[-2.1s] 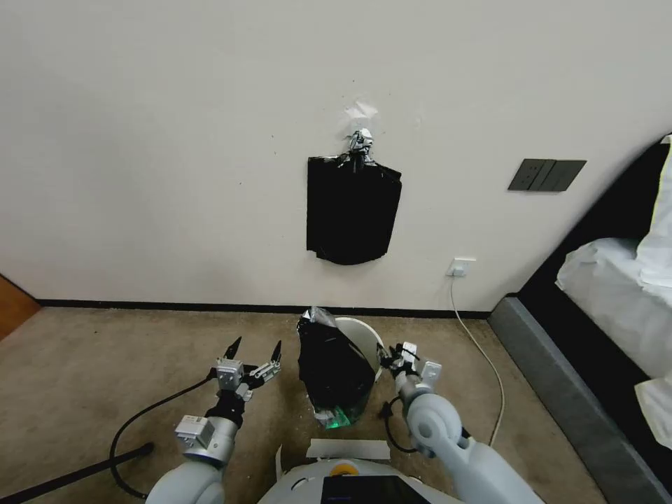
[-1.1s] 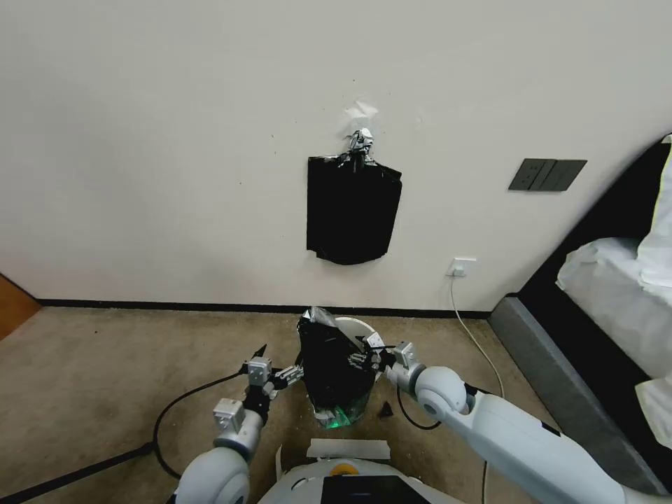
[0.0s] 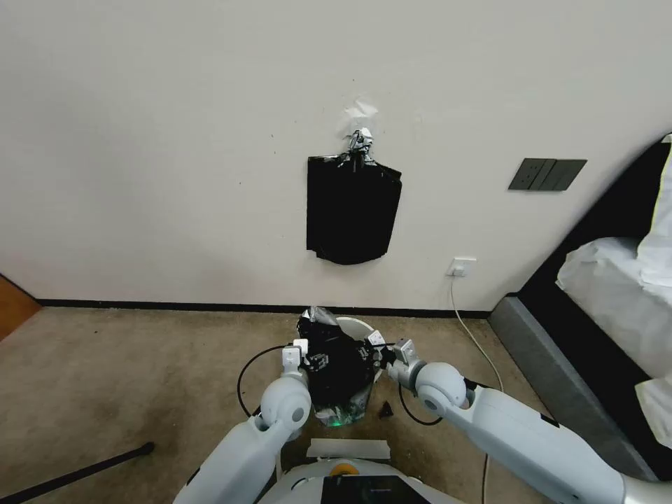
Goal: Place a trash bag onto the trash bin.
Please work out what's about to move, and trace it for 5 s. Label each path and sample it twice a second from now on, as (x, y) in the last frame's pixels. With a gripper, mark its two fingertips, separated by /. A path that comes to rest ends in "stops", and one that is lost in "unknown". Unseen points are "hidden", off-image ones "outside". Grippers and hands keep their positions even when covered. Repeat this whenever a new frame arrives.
black and silver trash bag: (336, 368) (334, 367) (331, 358) (340, 325) (352, 311) (338, 321) (330, 327) (334, 332) (337, 338) (338, 342) (340, 348)
round bin with white rim: (341, 362) (339, 361) (341, 360) (352, 353) (350, 335) (333, 338) (323, 341) (328, 347) (332, 353) (335, 355) (337, 356)
robot's left gripper: (295, 355)/(323, 353) (300, 357)/(310, 355) (306, 353)/(307, 352) (316, 327)/(317, 327) (311, 303)/(312, 303) (297, 310)/(297, 310) (288, 324)/(288, 324) (286, 327)/(286, 327) (297, 334)/(297, 333) stops
robot's right gripper: (350, 342)/(350, 342) (350, 342)/(350, 342) (349, 331)/(349, 331) (368, 284)/(368, 284) (400, 307)/(400, 307) (377, 329)/(377, 329) (399, 318)/(383, 326) (396, 341)/(369, 374) (379, 352)/(360, 379) (368, 361)/(364, 368) (344, 410)/(344, 410)

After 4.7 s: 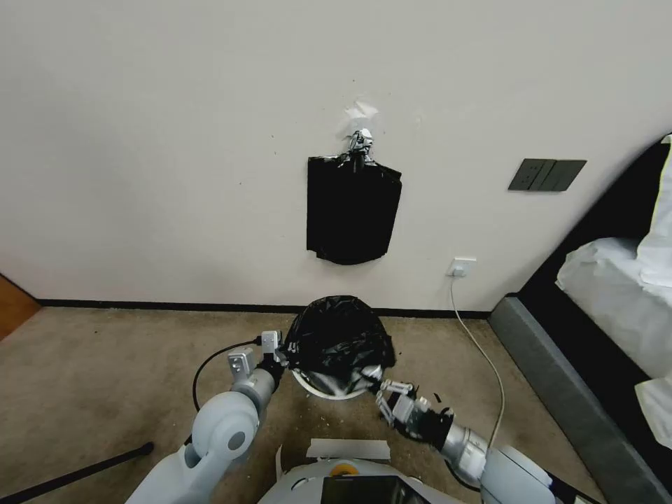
black and silver trash bag: (338, 343) (341, 351) (339, 354) (331, 348) (331, 344) (359, 362) (369, 368) (370, 371) (369, 372) (363, 371) (343, 374)
round bin with white rim: (336, 356) (337, 355) (336, 352) (329, 346) (330, 349) (357, 371) (366, 377) (366, 379) (362, 380) (358, 379) (342, 378)
robot's left gripper: (299, 336)/(300, 336) (303, 342)/(303, 342) (302, 346)/(302, 346) (289, 334)/(289, 333) (292, 342)/(292, 342) (324, 349)/(324, 349) (329, 352)/(329, 352) (329, 357)/(330, 357) (327, 358)/(327, 358) (319, 357)/(319, 357) (305, 369)/(306, 368)
robot's right gripper: (359, 373)/(359, 373) (352, 413)/(352, 413) (367, 401)/(366, 402) (374, 391)/(364, 412) (367, 371)/(356, 382) (354, 360)/(354, 360) (350, 364)/(350, 364) (353, 365)/(353, 365) (355, 365)/(354, 365) (357, 360)/(356, 361) (367, 363)/(349, 376)

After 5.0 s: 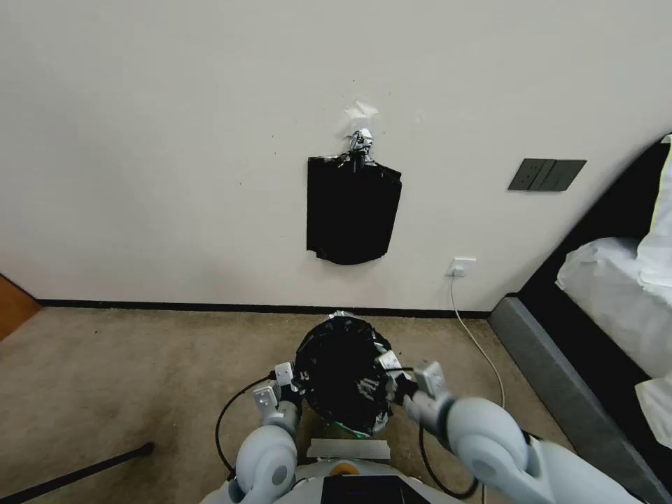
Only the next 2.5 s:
robot's left gripper: (305, 369)/(306, 368) (303, 369)/(305, 368) (288, 365)/(307, 361) (242, 342)/(280, 344) (224, 353)/(265, 353) (224, 353)/(266, 353)
robot's right gripper: (367, 363)/(349, 376) (376, 361)/(345, 382) (379, 355)/(348, 371) (438, 341)/(402, 346) (463, 361)/(423, 358) (462, 360)/(423, 357)

